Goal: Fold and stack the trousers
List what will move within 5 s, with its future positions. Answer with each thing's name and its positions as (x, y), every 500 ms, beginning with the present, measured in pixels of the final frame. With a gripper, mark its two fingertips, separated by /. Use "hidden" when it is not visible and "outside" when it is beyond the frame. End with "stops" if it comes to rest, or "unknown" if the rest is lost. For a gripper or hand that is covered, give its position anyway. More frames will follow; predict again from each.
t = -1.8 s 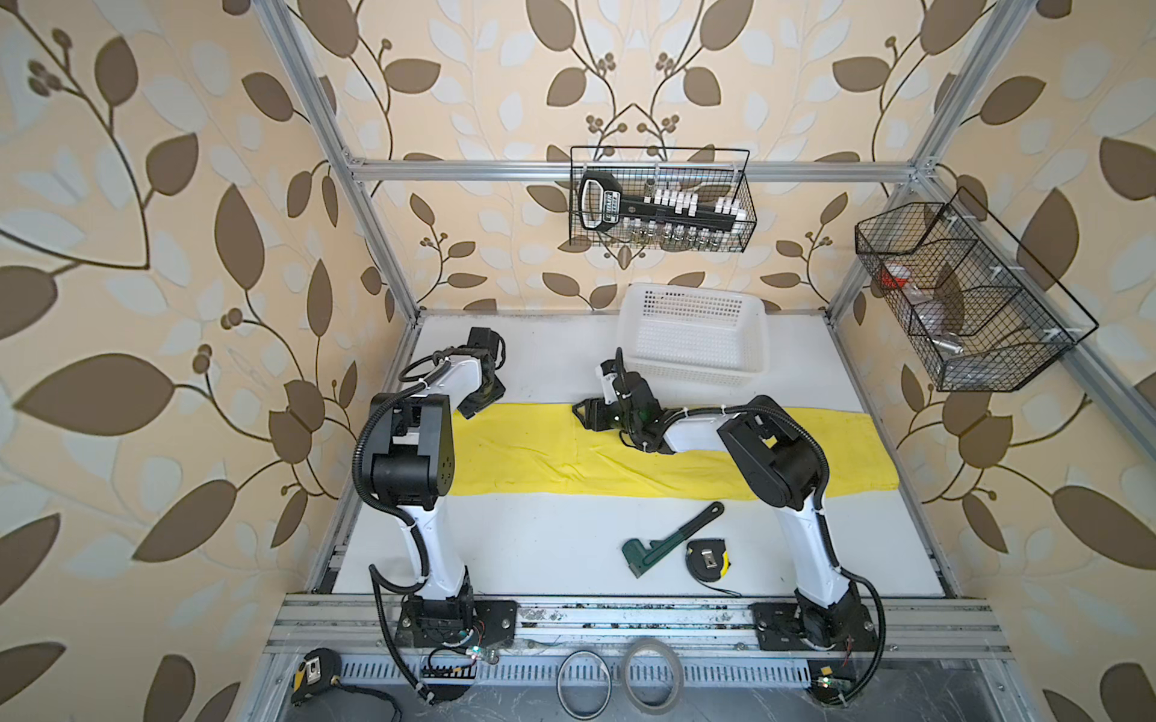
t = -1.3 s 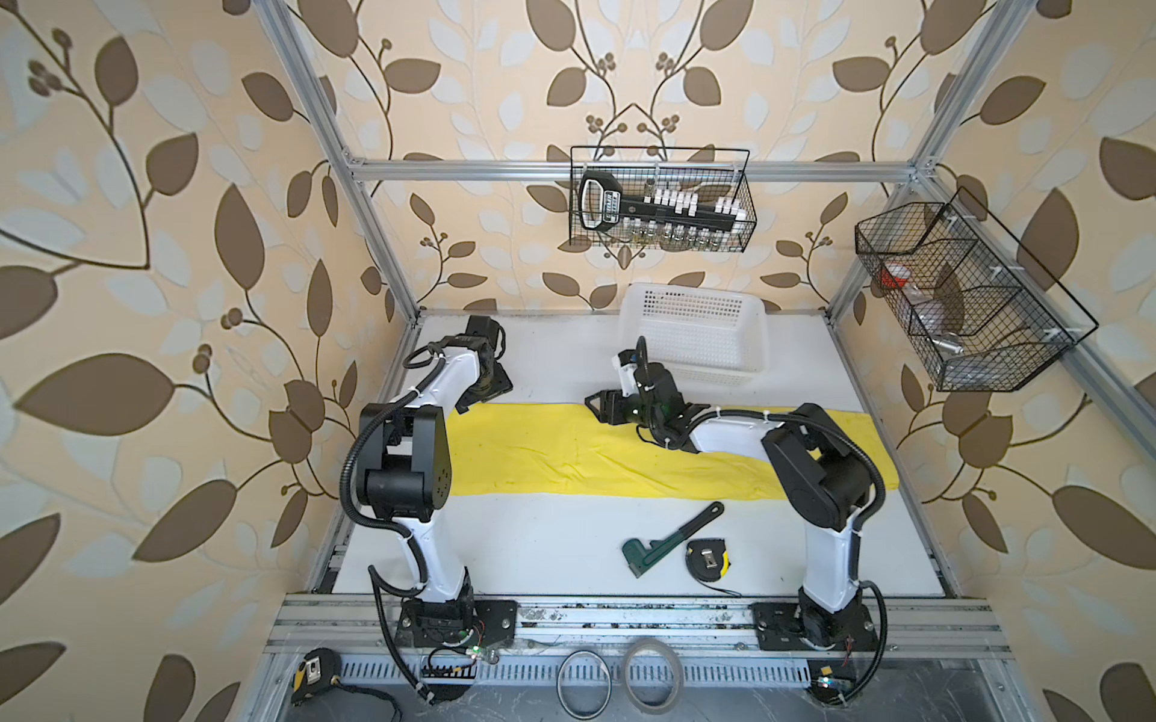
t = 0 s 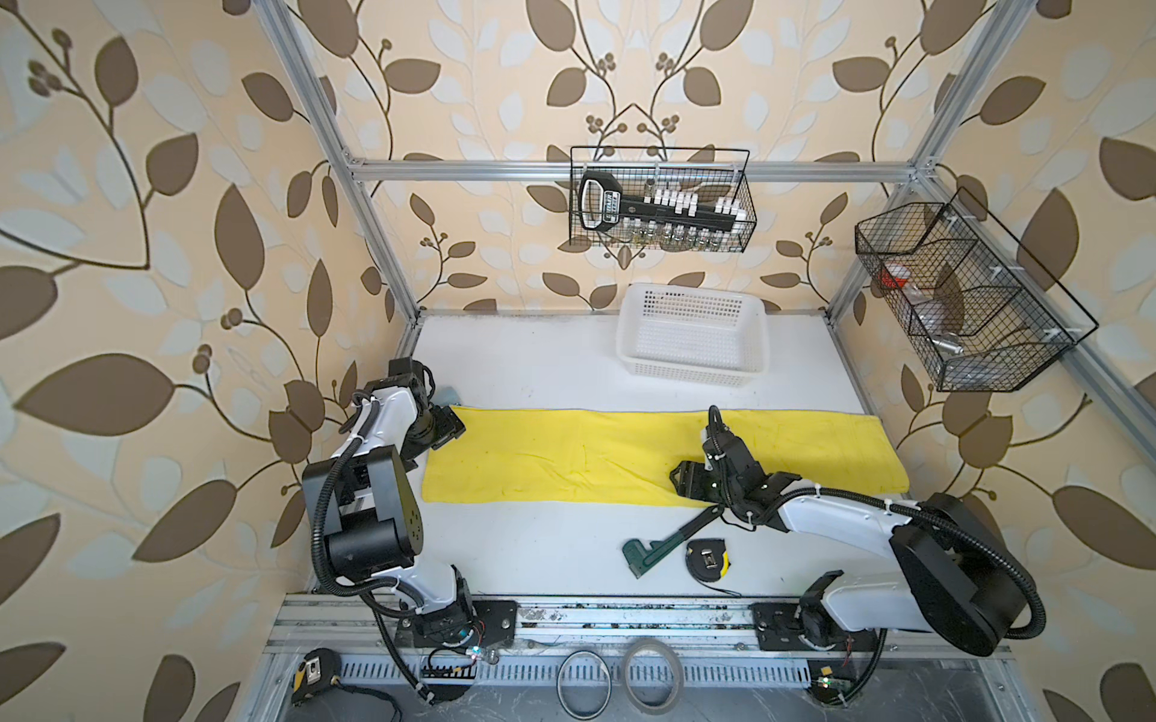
yellow trousers: (663, 457) (663, 457) (662, 457) (656, 457) (635, 459) (612, 456) (622, 456) (644, 457) (657, 457) (662, 457) (666, 457)
robot's left gripper: (418, 463)/(455, 437) (416, 462)/(451, 443) (425, 457)/(446, 448) (438, 451)/(438, 451) (405, 442)/(406, 441) (381, 417)/(382, 417) (475, 398)/(477, 398) (563, 403)/(564, 403) (605, 417)/(606, 416) (614, 405)/(615, 404) (627, 418)/(628, 418)
robot's right gripper: (672, 477)/(699, 481) (673, 473)/(700, 477) (674, 461)/(701, 464) (679, 454)/(706, 457) (679, 455)/(707, 458) (679, 455)/(706, 458) (694, 446)/(721, 451) (705, 440)/(732, 446) (710, 449)/(736, 455) stops

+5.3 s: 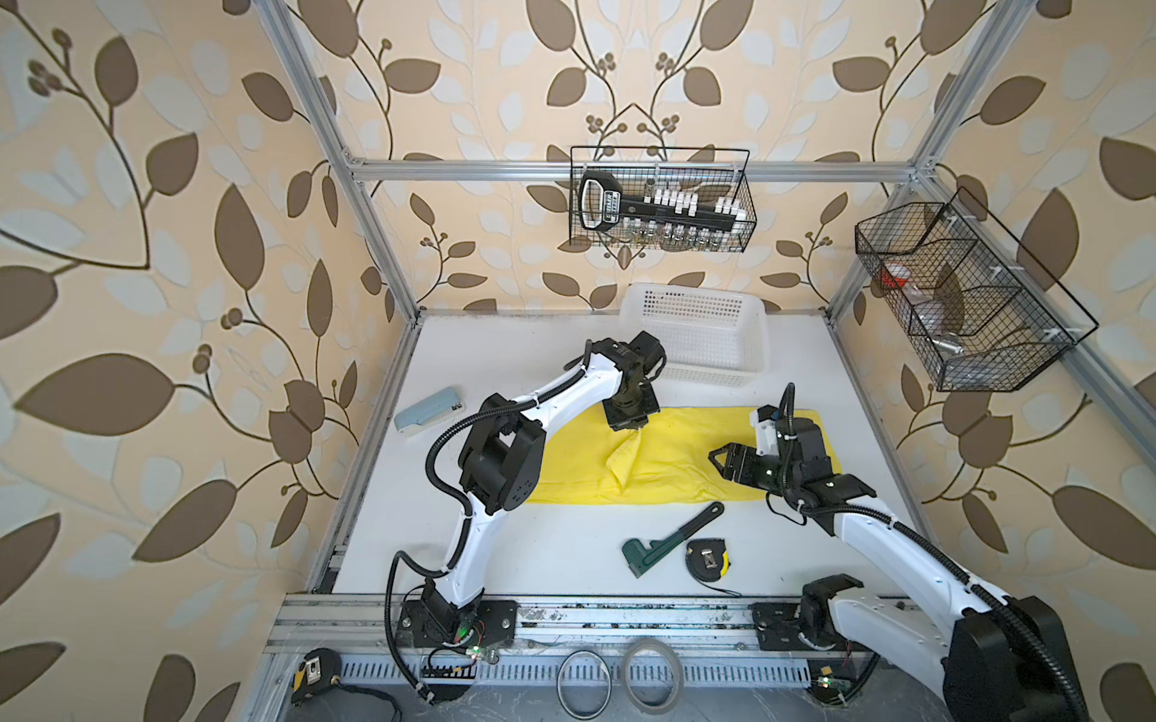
yellow trousers: (668, 457) (670, 457) (673, 457) (674, 455) (674, 455) (674, 455) (671, 454) (645, 451) (591, 446) (593, 445) (609, 447)
robot's left gripper: (641, 426)/(642, 426) (648, 427)/(648, 427) (651, 435)/(665, 432) (631, 424)/(653, 422) (514, 445)/(544, 440) (508, 455)/(533, 448) (529, 453)/(529, 453) (488, 427)/(489, 427) (456, 391)/(457, 391) (552, 395)/(552, 395) (622, 409)/(622, 408)
robot's right gripper: (710, 456)/(736, 463) (710, 460)/(736, 468) (710, 459)/(736, 466) (713, 458)/(739, 464) (688, 457)/(716, 456) (673, 457)/(701, 454) (676, 453)/(703, 452) (693, 445)/(720, 446) (698, 456)/(726, 458) (686, 471)/(707, 474) (685, 471)/(696, 471)

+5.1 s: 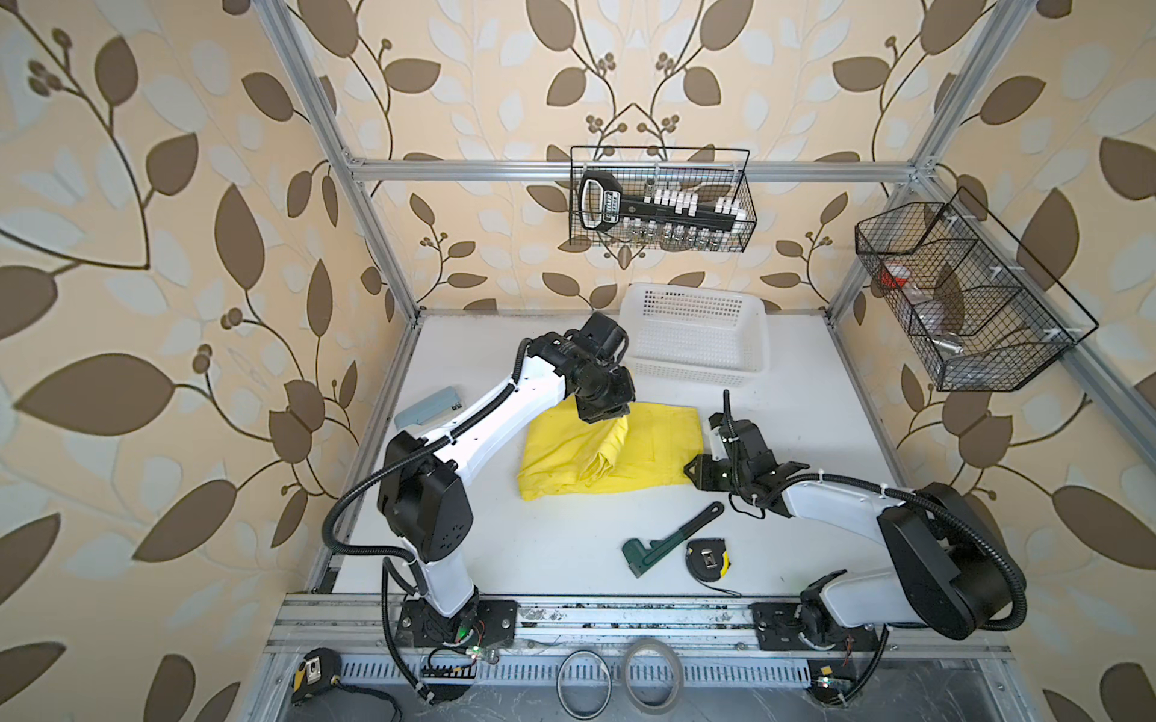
yellow trousers: (610, 448) (620, 447) (623, 446) (623, 446) (623, 446) (623, 446) (606, 448) (590, 451) (559, 450) stops
robot's left gripper: (628, 412)/(628, 411) (671, 426)/(671, 426) (683, 436)/(684, 436) (683, 430)/(699, 425) (587, 410)/(603, 404) (575, 421)/(591, 416) (563, 421)/(581, 418) (530, 439)/(547, 434) (501, 466)/(521, 458) (523, 450)/(544, 459) (534, 481)/(547, 494)
robot's right gripper: (685, 470)/(696, 471) (684, 471)/(694, 472) (682, 472)/(698, 473) (714, 454)/(732, 456) (663, 460)/(676, 458) (678, 470)/(690, 468) (679, 467)/(694, 466) (657, 470)/(675, 466) (622, 451)/(639, 447) (605, 424)/(628, 416) (654, 422)/(679, 416)

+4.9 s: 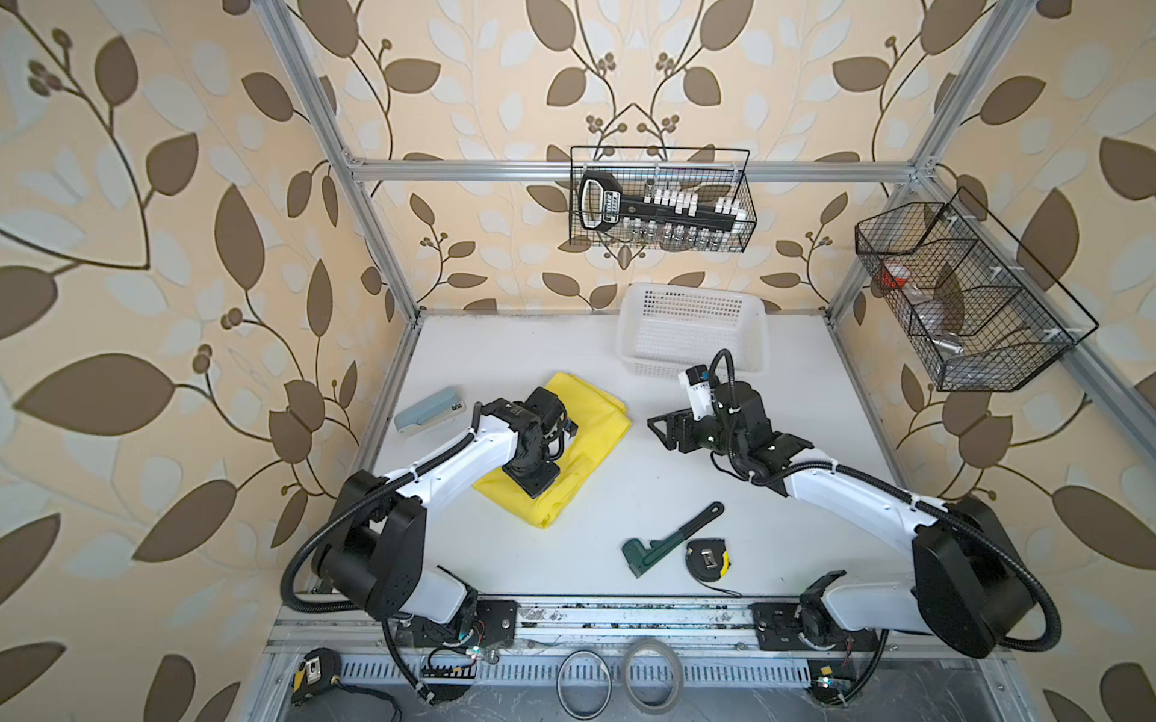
yellow trousers: (549, 449) (553, 448) (562, 417) (560, 403) (549, 372) (547, 369) (546, 367) (541, 358) stops
robot's left gripper: (530, 478)/(544, 491) (551, 486)/(564, 497) (574, 442)/(592, 447) (569, 409)/(586, 413) (561, 369)/(577, 375) (548, 373)/(566, 379) (525, 417)/(545, 417) (509, 400)/(528, 399) (488, 393)/(529, 392) (466, 416)/(507, 411) (469, 423)/(510, 417)
robot's right gripper: (648, 422)/(673, 416) (674, 426)/(699, 422) (680, 426)/(707, 422) (691, 426)/(718, 423) (692, 432)/(720, 429) (695, 431)/(724, 428) (697, 431)/(726, 427) (701, 431)/(731, 427) (732, 410)/(771, 413) (752, 423)/(794, 426) (749, 418)/(793, 418)

